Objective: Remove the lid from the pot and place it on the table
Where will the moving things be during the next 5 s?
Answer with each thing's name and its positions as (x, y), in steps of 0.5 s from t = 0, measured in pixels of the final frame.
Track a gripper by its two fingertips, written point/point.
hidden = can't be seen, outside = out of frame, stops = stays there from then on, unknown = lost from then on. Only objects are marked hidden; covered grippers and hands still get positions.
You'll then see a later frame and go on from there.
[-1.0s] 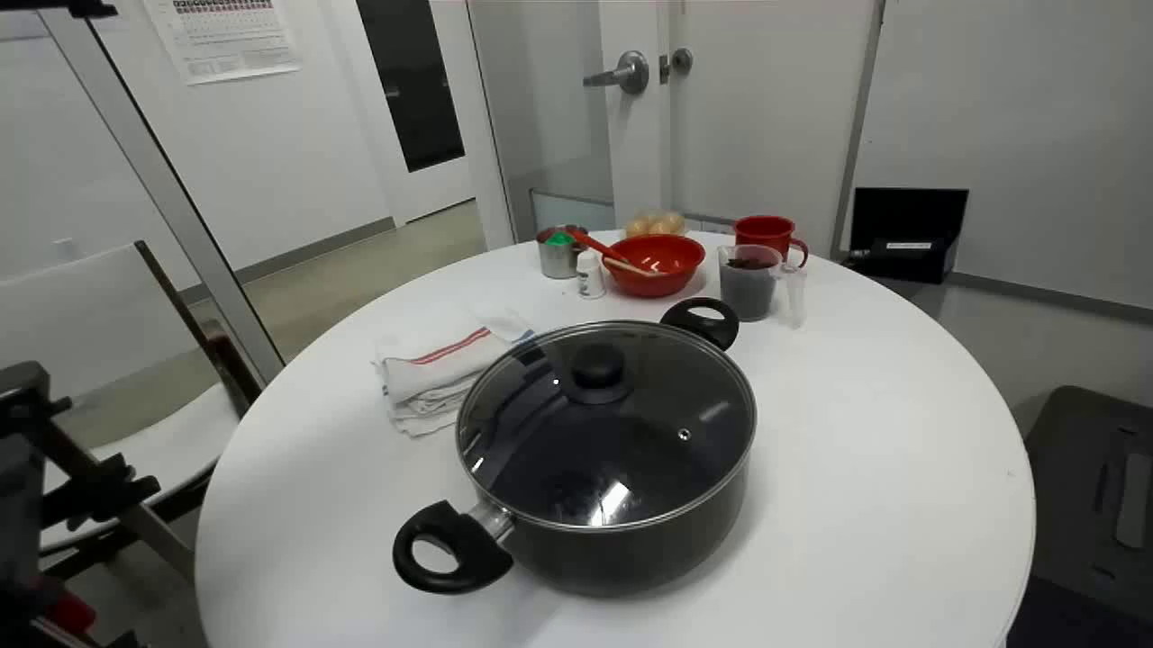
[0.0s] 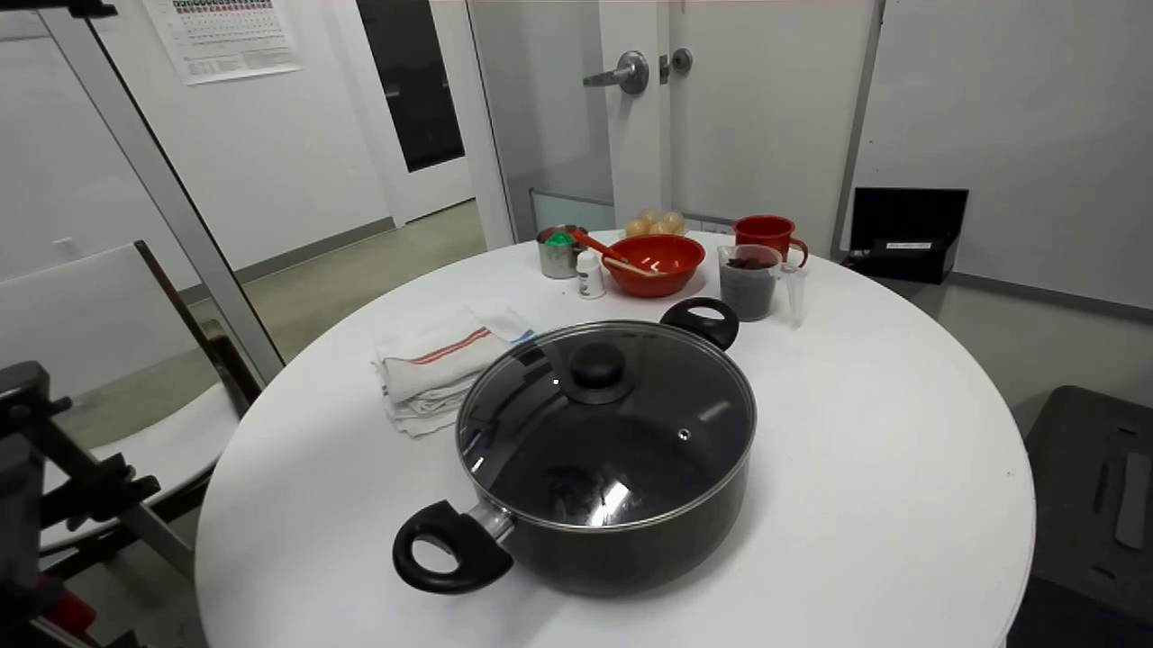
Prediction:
gripper: outside (422, 106)/(363, 92) (490, 203)/(443, 171) (522, 273)/(484, 229) (564, 327)/(532, 277) (596, 357)/(566, 305) (606, 386)/(579, 332) (613, 400)/(588, 346) (607, 393)/(595, 363) stops

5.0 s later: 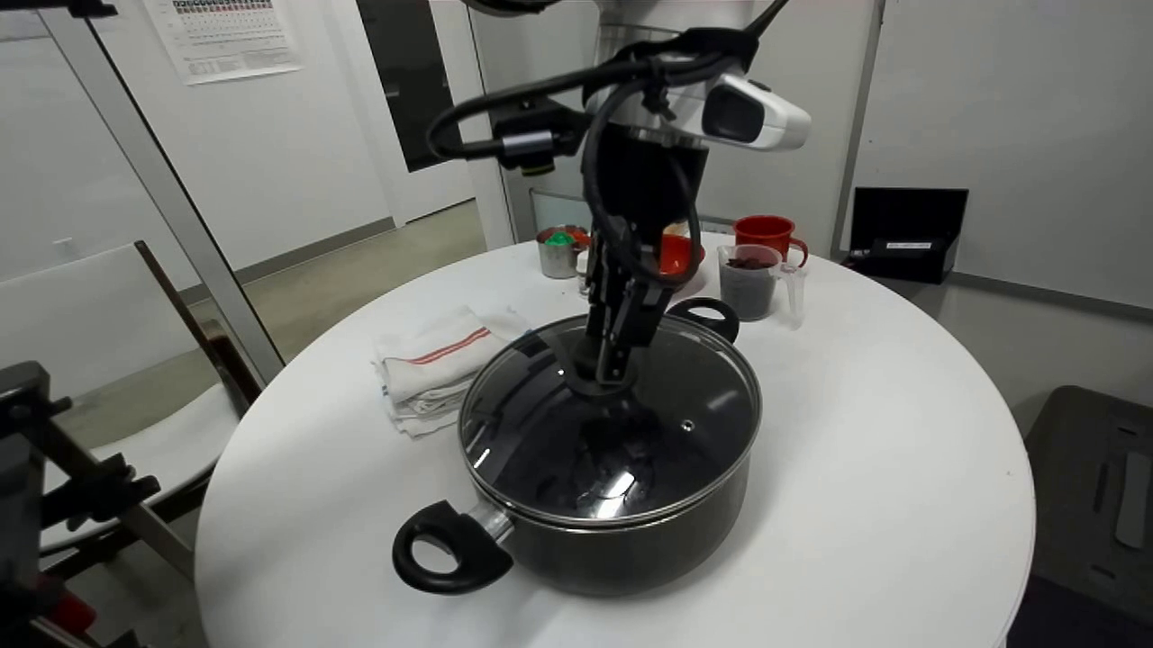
glass pot lid with black knob: (611, 416) (602, 385) (577, 353) (552, 324) (514, 298) (476, 286) (467, 284) (477, 299) (493, 318) (501, 335) (505, 341)
gripper: (609, 385)/(596, 355) (601, 356)/(588, 328) (577, 323)/(562, 301) (556, 292)/(537, 279) (523, 264)/(500, 257) (483, 254)/(460, 249) (476, 255)/(451, 251) (489, 269)/(462, 265) (506, 294)/(478, 289) (516, 311)/(489, 306) (522, 315)/(496, 310)

